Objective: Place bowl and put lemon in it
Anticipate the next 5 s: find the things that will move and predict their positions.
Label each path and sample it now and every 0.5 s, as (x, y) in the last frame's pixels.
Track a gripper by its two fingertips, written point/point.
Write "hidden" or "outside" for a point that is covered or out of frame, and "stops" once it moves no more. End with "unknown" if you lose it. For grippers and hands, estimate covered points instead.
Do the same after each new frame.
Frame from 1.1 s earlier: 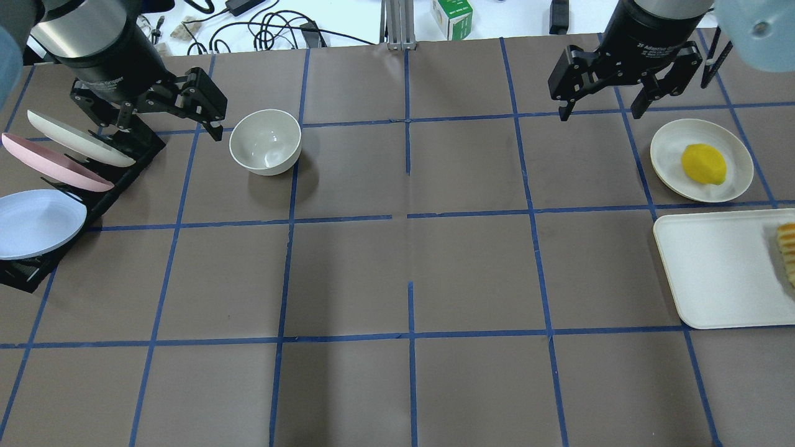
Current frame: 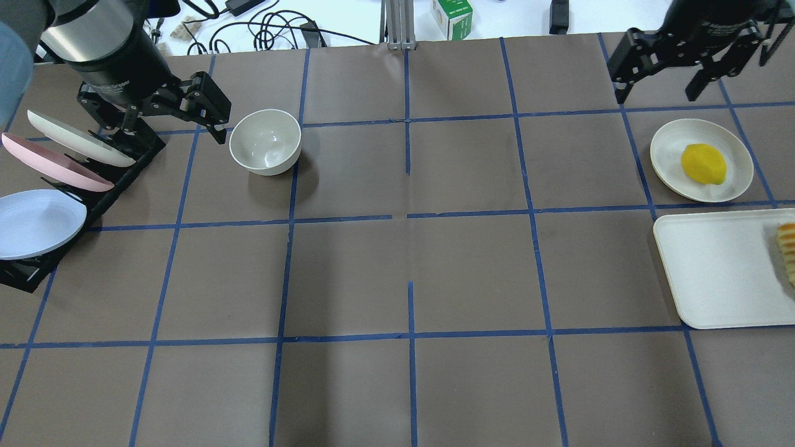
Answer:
white bowl: (266, 142) (266, 142) (266, 142) (266, 142) (267, 142) (269, 141) (279, 136) (329, 140) (384, 165) (404, 183) (405, 187)
yellow lemon: (703, 164) (703, 164) (703, 164) (703, 164) (704, 164) (709, 159) (708, 139) (652, 125) (582, 121) (549, 124) (499, 139)
robot's left gripper: (158, 142)/(222, 139) (176, 133)/(231, 129) (189, 135)/(233, 133) (210, 146)/(249, 145) (230, 153)/(258, 150) (244, 150)/(244, 150) (246, 142)/(246, 142) (306, 148)/(306, 148) (353, 176)/(353, 176) (372, 191)/(372, 191) (353, 184)/(377, 179)
robot's right gripper: (622, 101)/(687, 98) (690, 113)/(744, 108) (691, 139)/(733, 128) (682, 162)/(717, 148) (682, 174)/(713, 162) (692, 169)/(715, 160) (687, 146)/(714, 138) (628, 131)/(659, 124) (554, 126)/(587, 123) (526, 128)/(559, 127) (492, 136)/(525, 137)

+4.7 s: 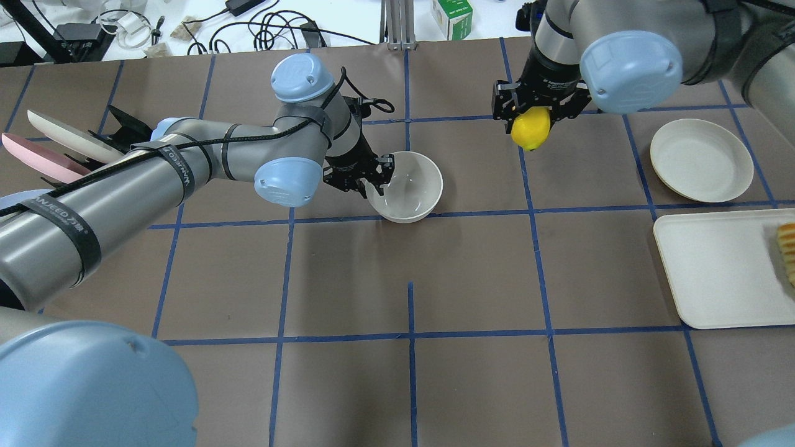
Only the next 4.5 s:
yellow lemon: (530, 128) (477, 147) (423, 166) (399, 187) (401, 189) (399, 192) stops
robot's left gripper: (373, 192)/(375, 192) (325, 171)/(367, 163) (247, 162)/(298, 159) (210, 168)/(267, 170) (203, 164)/(262, 165) (190, 152)/(251, 152) (181, 150)/(243, 149) stops
robot's right gripper: (510, 131)/(544, 131) (478, 138)/(511, 139) (407, 162)/(438, 166) (384, 184)/(413, 187) (386, 188)/(419, 190) (390, 160)/(438, 164) (471, 135)/(528, 139) (526, 139)/(592, 141) stops

